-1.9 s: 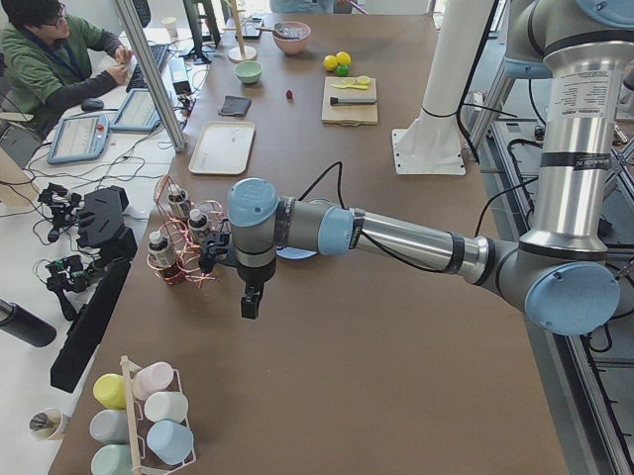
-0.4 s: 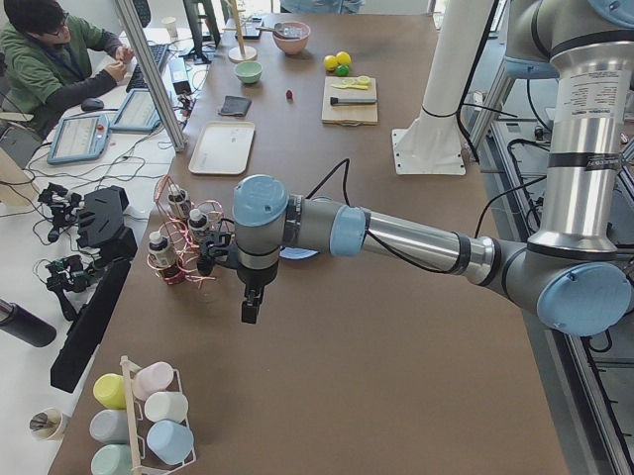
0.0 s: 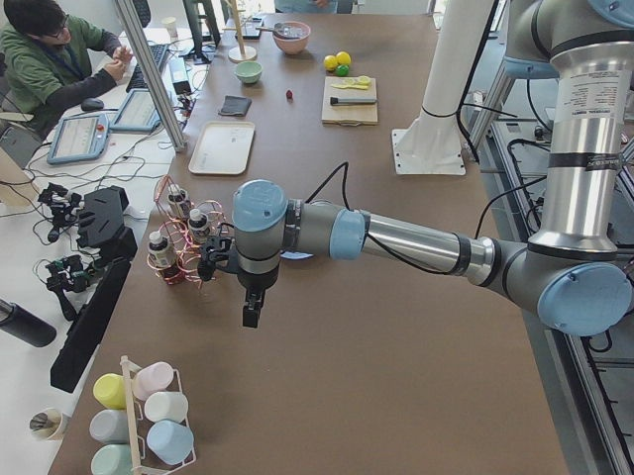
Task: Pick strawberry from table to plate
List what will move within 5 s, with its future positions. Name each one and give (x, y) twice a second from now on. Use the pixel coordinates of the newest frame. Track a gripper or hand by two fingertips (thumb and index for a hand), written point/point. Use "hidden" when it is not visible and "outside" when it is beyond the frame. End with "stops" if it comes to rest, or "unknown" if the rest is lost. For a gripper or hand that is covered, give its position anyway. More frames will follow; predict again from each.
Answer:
human hand on the right: (119, 58)/(127, 61) (119, 58)/(127, 61) (119, 58)/(128, 62) (119, 58)/(128, 62) (119, 58)/(128, 62) (120, 58)/(128, 62) (120, 59)/(129, 63) (119, 60)/(128, 64) (118, 61)/(128, 65) (124, 56)/(133, 59) (133, 47)/(142, 49)
robot's left gripper: (253, 322)/(261, 286) (253, 322)/(261, 286) (259, 328)/(266, 292) (263, 331)/(270, 295) (264, 330)/(271, 294) (265, 332)/(271, 295) (265, 332)/(272, 296) (265, 332)/(272, 296) (265, 329)/(272, 294) (250, 301)/(263, 270) (228, 250)/(251, 230)

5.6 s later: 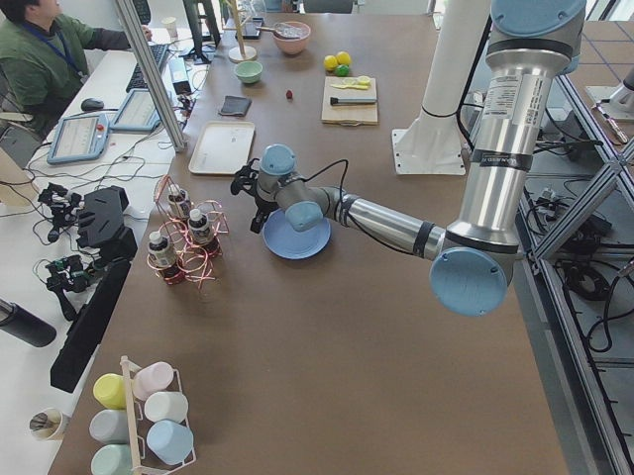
blue plate: (296, 232) (296, 232) (296, 232) (296, 232) (296, 232) (299, 226) (304, 217) (303, 176) (302, 134) (312, 135) (322, 138)
human hand on the right: (145, 37)/(152, 37) (132, 30)/(138, 29) (118, 24)/(125, 22) (105, 23)/(112, 21) (92, 60)/(98, 59) (87, 74)/(93, 72) (86, 76)/(93, 73) outside outside outside outside
robot's left gripper: (256, 231)/(269, 209) (264, 256)/(275, 233) (268, 264)/(279, 241) (277, 267)/(288, 244) (281, 264)/(288, 248) (285, 255)/(286, 253) (286, 228)/(286, 226) (276, 179)/(276, 178) (292, 154)/(293, 153) (304, 152)/(304, 151) (322, 156)/(322, 155)
robot's right gripper: (295, 12)/(294, 6) (290, 20)/(290, 15) (290, 32)/(290, 27) (290, 37)/(290, 31) (290, 37)/(290, 31) (290, 37)/(290, 31) (285, 36)/(287, 30) (279, 49)/(281, 42) (279, 66)/(282, 58) (286, 88)/(288, 79) (290, 98)/(292, 88)

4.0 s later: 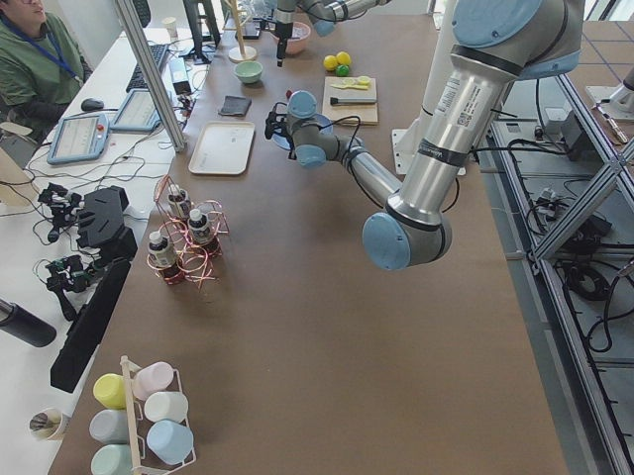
blue plate: (302, 132) (312, 135) (322, 138) (331, 142) stops
red strawberry: (289, 95) hidden hidden hidden hidden hidden hidden hidden hidden hidden (316, 121)
human hand on the right: outside outside outside (64, 12)/(56, 7) (69, 7)/(62, 4) (74, 3)/(67, 1) (75, 3)/(68, 1) (74, 3)/(67, 1) (76, 3)/(69, 1) (78, 3)/(71, 0) (81, 3)/(74, 0)
robot's left gripper: (293, 154)/(293, 153) (305, 152)/(305, 151) (323, 156)/(323, 155) (325, 162)/(325, 161) (325, 163)/(325, 163) (325, 163)/(325, 162) (321, 163)/(322, 155) (306, 165)/(313, 146) (287, 162)/(299, 146) (264, 171)/(277, 155) (247, 209)/(262, 190)
robot's right gripper: (280, 67)/(282, 59) (286, 89)/(288, 80) (290, 98)/(292, 88) (291, 99)/(292, 89) (291, 100)/(292, 89) (290, 99)/(291, 92) (287, 94)/(287, 91) (281, 87)/(281, 84) (285, 90)/(286, 87) (299, 106)/(299, 102) (315, 124)/(315, 120)

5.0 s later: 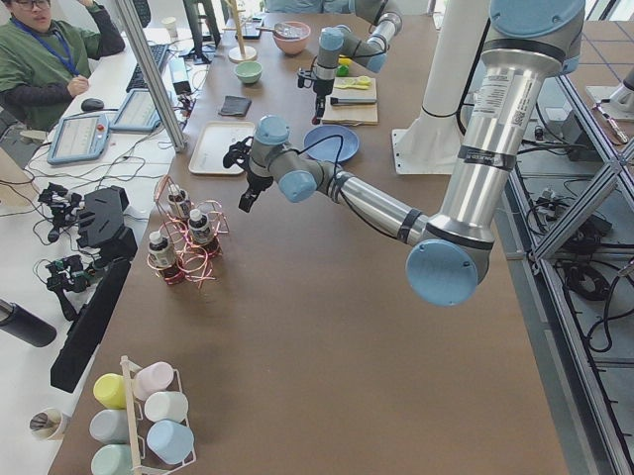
red strawberry: (316, 121) (324, 129) (332, 137) (331, 142) stops
human hand on the right: (81, 3)/(74, 0) (75, 5)/(68, 0) (68, 7)/(62, 1) (64, 10)/(57, 2) (64, 8)/(57, 2) (64, 8)/(57, 2) (63, 10)/(55, 2) (63, 11)/(55, 3) (79, 4)/(72, 1) (93, 23)/(91, 22) (107, 55)/(110, 56)
robot's left gripper: (246, 212)/(261, 192) (243, 241)/(259, 219) (244, 257)/(261, 233) (244, 260)/(261, 236) (243, 261)/(260, 236) (243, 262)/(260, 238) (235, 273)/(253, 249) (221, 301)/(243, 277) (225, 315)/(246, 288) (233, 329)/(251, 299) (237, 344)/(253, 312)
robot's right gripper: (317, 125)/(316, 121) (330, 136)/(329, 132) (332, 141)/(331, 137) (332, 144)/(331, 140) (332, 147)/(331, 142) (330, 144)/(327, 131) (314, 116)/(314, 104) (300, 77)/(300, 66) (301, 35)/(301, 26) (307, 11)/(307, 4) (309, 5)/outside

